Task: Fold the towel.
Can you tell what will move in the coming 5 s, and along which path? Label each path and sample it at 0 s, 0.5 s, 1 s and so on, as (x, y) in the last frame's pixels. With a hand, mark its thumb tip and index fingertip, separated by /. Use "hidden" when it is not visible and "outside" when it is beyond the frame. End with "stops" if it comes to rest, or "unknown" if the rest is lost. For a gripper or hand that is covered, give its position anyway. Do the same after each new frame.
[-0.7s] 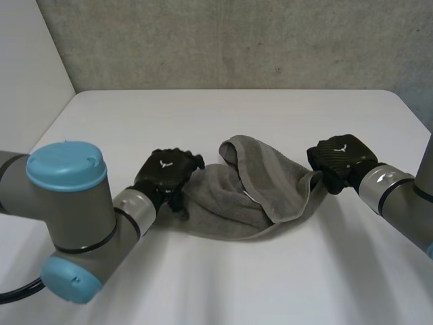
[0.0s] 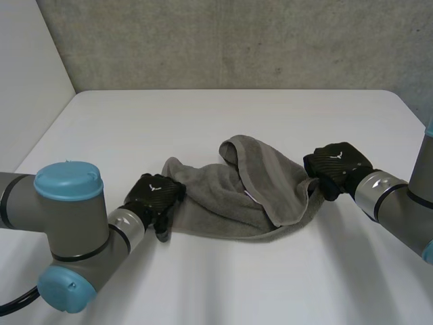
gray towel: (240, 193) (241, 193) (242, 192) (243, 192) (248, 149) (234, 123) (217, 85) (219, 115) (223, 175) stops
left robot hand: (163, 239)/(181, 196) (165, 224)/(179, 194) (166, 211)/(178, 192) (167, 214)/(180, 196) (159, 122)/(167, 104) (148, 57)/(154, 41) outside outside (129, 148)/(135, 137) (126, 150)/(132, 140) (120, 147)/(127, 137)
right robot hand: (323, 187)/(311, 176) (322, 188)/(310, 178) (321, 190)/(310, 181) (321, 190)/(310, 181) (346, 89)/(338, 74) (332, 45)/(325, 29) (323, 38)/(318, 22) (312, 109)/(299, 89) (290, 190)/(265, 165) (239, 208)/(217, 193) (231, 205)/(221, 198)

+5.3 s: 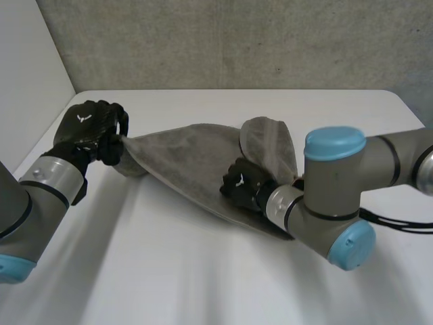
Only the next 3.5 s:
gray towel: (220, 173) (221, 132) (235, 151) (231, 150) (231, 100) (236, 159) (237, 185) (237, 174)
left robot hand: (117, 145)/(124, 135) (94, 91)/(99, 79) (77, 61)/(85, 46) (113, 84)/(119, 70) (98, 83)/(103, 70) (100, 153)/(107, 142) (113, 162)/(121, 150) (127, 144)/(132, 132)
right robot hand: (234, 198)/(224, 190) (349, 69)/(337, 49) (411, 57)/(400, 41) (365, 68)/(356, 49) (371, 85)/(363, 68) (383, 153)/(371, 139) (374, 159)/(362, 148) (348, 137)/(342, 126)

